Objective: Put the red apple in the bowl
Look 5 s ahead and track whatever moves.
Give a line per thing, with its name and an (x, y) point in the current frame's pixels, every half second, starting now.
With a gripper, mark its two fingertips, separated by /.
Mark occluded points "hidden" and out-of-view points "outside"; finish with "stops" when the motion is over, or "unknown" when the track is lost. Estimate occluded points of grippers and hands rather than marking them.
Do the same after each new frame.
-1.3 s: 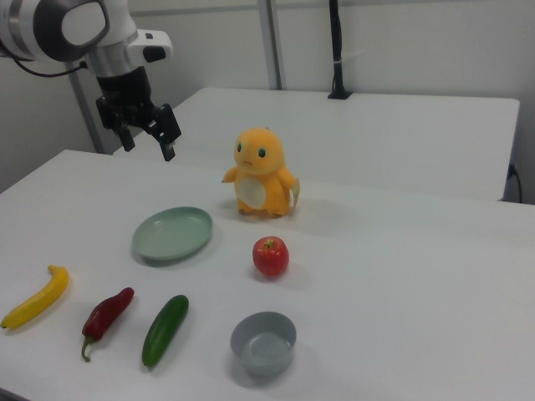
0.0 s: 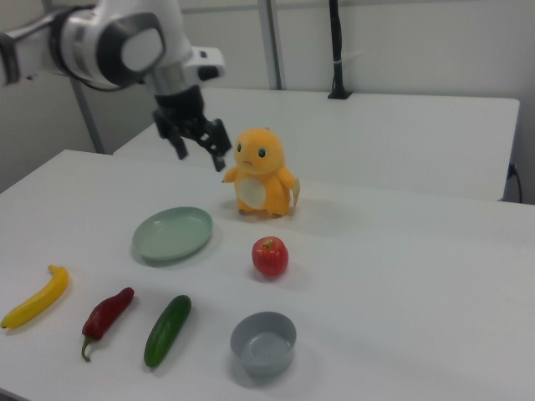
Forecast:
red apple: (271, 256) (271, 256) (271, 257) (271, 257) (272, 257) (271, 250) (268, 233) (245, 204) (229, 215) (226, 258) (226, 295)
gripper: (221, 169)/(188, 158) (253, 195)/(221, 185) (276, 221)/(245, 210) (285, 242)/(254, 233) (291, 258)/(259, 251) (288, 261)/(261, 255) (287, 247)/(261, 242) (266, 203)/(238, 198) (230, 196)/(198, 192) (235, 232)/(199, 227) (253, 308)/(215, 300)

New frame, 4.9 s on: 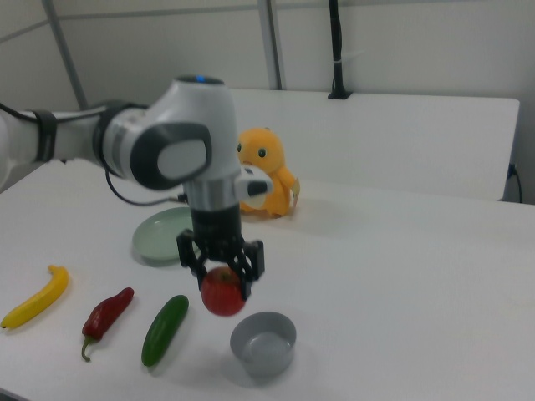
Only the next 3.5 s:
red apple: (223, 292) (235, 308) (247, 324) (258, 337) (270, 340) stops
gripper: (246, 295)/(208, 287) (272, 323)/(234, 316) (280, 329)/(243, 323) (284, 330)/(240, 323) (283, 291)/(241, 281) (239, 205)/(204, 193) (183, 158)/(150, 144) (155, 150)/(121, 139)

